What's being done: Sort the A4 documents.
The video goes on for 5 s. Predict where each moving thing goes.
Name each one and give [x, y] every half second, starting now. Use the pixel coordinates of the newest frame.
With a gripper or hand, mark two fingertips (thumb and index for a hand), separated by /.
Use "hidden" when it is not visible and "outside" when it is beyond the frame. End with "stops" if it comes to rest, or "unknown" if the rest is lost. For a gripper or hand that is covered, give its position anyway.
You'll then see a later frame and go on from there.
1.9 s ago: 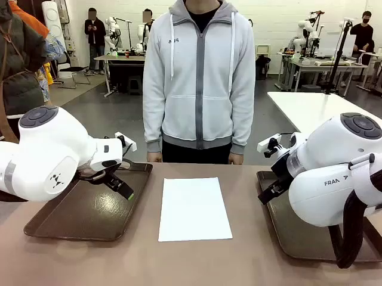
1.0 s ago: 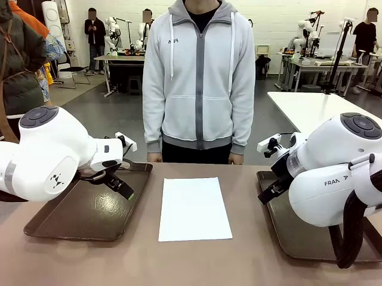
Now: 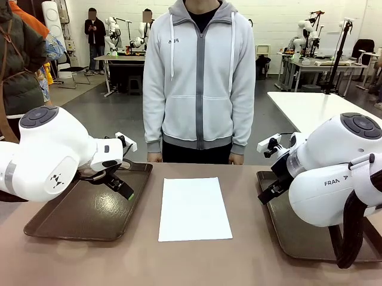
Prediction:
hand on the left: [160, 164]/[156, 168] [160, 164]/[156, 168] [160, 164]/[156, 168] [160, 164]/[156, 168] [160, 164]/[156, 169] [160, 165]/[155, 169] [158, 166]/[154, 170] [155, 165]/[151, 169] [156, 151]/[159, 158] [170, 172]/[162, 181] [173, 182]/[163, 184]
hand on the right: [230, 165]/[233, 170] [230, 165]/[233, 170] [230, 165]/[233, 170] [230, 165]/[234, 170] [230, 166]/[234, 170] [230, 166]/[234, 171] [229, 167]/[233, 172] [227, 166]/[231, 171] [224, 157]/[220, 160] [222, 170]/[225, 173] [217, 176]/[222, 180]
robot's left gripper: [130, 197]/[111, 184] [124, 187]/[104, 175] [100, 163]/[81, 155] [77, 157]/[63, 151] [56, 148]/[42, 142] [54, 151]/[39, 145] stops
robot's right gripper: [282, 188]/[260, 201] [282, 183]/[260, 194] [311, 160]/[291, 166] [332, 144]/[313, 149] [345, 142]/[327, 147] [350, 142]/[332, 147] stops

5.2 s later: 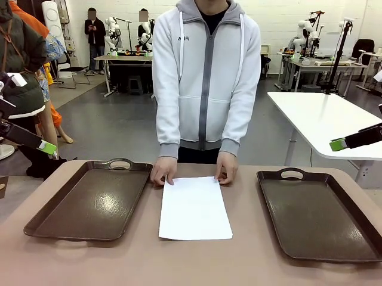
white A4 sheet: [194, 208] [194, 207] [203, 170] [204, 154] [208, 150] [212, 146] [213, 143] [211, 145] [211, 144] [204, 144] [200, 142]
hand on the left: [173, 184]/[164, 184] [172, 182]/[164, 181] [175, 157]/[169, 158] [181, 144]/[174, 146] [185, 142]/[178, 144] [160, 130]/[148, 130] [121, 131]/[101, 133] [124, 146]/[105, 153] [127, 145]/[107, 153] [123, 146]/[104, 154] [122, 147]/[103, 155]
hand on the right: [215, 178]/[220, 182] [215, 176]/[220, 182] [217, 159]/[226, 163] [223, 149]/[230, 150] [227, 147]/[235, 148] [230, 145]/[238, 146] [232, 143]/[240, 145] [230, 142]/[239, 144] [229, 138]/[238, 141] [225, 138]/[234, 141] [222, 136]/[231, 139]
robot's left gripper: [53, 151]/[38, 145] [53, 151]/[38, 145] [53, 151]/[38, 145] [53, 151]/[38, 145] [53, 151]/[38, 145] [53, 151]/[38, 145] [53, 151]/[38, 145] [53, 151]/[38, 145] [53, 151]/[38, 145] [54, 151]/[39, 146] [92, 152]/[73, 158]

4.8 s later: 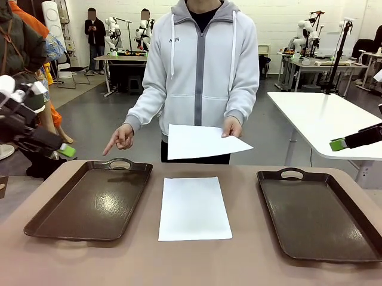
white A4 sheet: [201, 142] [199, 142] [198, 142] [195, 139] [195, 138] [194, 138] [194, 137] [194, 137] [197, 142] [191, 147] [185, 151]
hand on the right: [223, 136]/[232, 139] [221, 136]/[230, 139] [221, 136]/[230, 139] [219, 135]/[228, 138] [219, 134]/[228, 137] [218, 133]/[227, 136] [217, 132]/[226, 135] [217, 131]/[226, 135] [222, 132]/[227, 137] [224, 139]/[224, 142] [231, 161]/[233, 164]
robot's left gripper: [71, 154]/[53, 154] [118, 145]/[100, 160] [149, 133]/[137, 157] [166, 123]/[158, 148] [177, 125]/[171, 151] [180, 124]/[177, 146] [180, 130]/[179, 139] [180, 133]/[179, 134] [179, 133]/[179, 133] [178, 134]/[178, 134] [176, 135]/[176, 135]

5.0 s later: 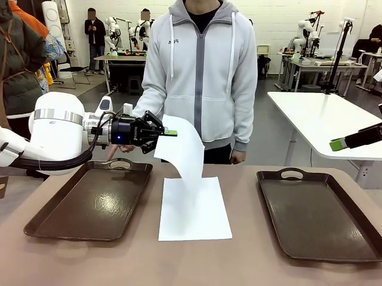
white A4 sheet: [185, 151] [184, 151] [184, 151] [184, 152] [160, 167] [132, 184] [118, 190] [106, 194] [99, 197] [98, 199] [97, 201]
robot's left gripper: [176, 135]/[176, 135] [176, 135]/[176, 135] [176, 135]/[176, 135] [175, 136]/[175, 136] [154, 146]/[154, 146] [129, 166]/[129, 166] [110, 175]/[110, 175] [92, 179]/[92, 179] [90, 185]/[90, 185] [86, 191]/[86, 191] [89, 186]/[80, 192]

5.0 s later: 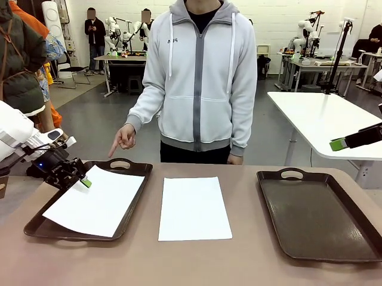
hand on the left: [125, 144]/[109, 157] [125, 144]/[108, 156] [125, 144]/[108, 156] [125, 143]/[108, 155] [126, 143]/[109, 155] [127, 140]/[111, 153] [154, 139]/[147, 144] [159, 154]/[156, 156] [160, 159]/[157, 161] stops
robot's left gripper: [89, 186]/[80, 192] [84, 176]/[65, 184] [86, 170]/[66, 179] [86, 170]/[66, 179] [86, 170]/[66, 179] [86, 170]/[66, 178] [82, 141]/[66, 146] [72, 119]/[67, 122] [66, 104]/[77, 109] [77, 103]/[78, 102] [76, 110]/[77, 108]

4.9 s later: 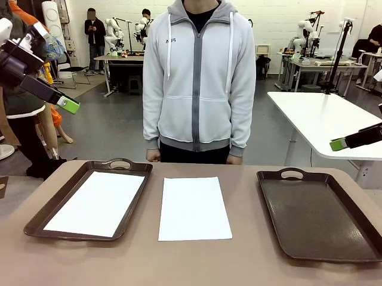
white A4 sheet: [193, 209] [193, 209] [193, 209] [195, 208] [195, 188] [197, 159] [199, 142] [199, 141] [201, 138] [201, 136] [205, 136]
hand on the left: [159, 159]/[156, 161] [164, 168]/[157, 172] [169, 177]/[157, 183] [169, 181]/[161, 182] [166, 163]/[162, 164] [171, 142]/[166, 144] [179, 132]/[172, 135] [180, 131]/[173, 134] [180, 130]/[174, 133] [180, 130]/[174, 133] [136, 128]/[120, 132]
hand on the right: [227, 165]/[232, 169] [223, 170]/[228, 175] [219, 174]/[224, 181] [217, 175]/[222, 184] [216, 158]/[222, 175] [221, 140]/[228, 152] [227, 133]/[234, 135] [228, 133]/[235, 135] [228, 132]/[236, 134] [227, 131]/[236, 133] [230, 132]/[239, 134]

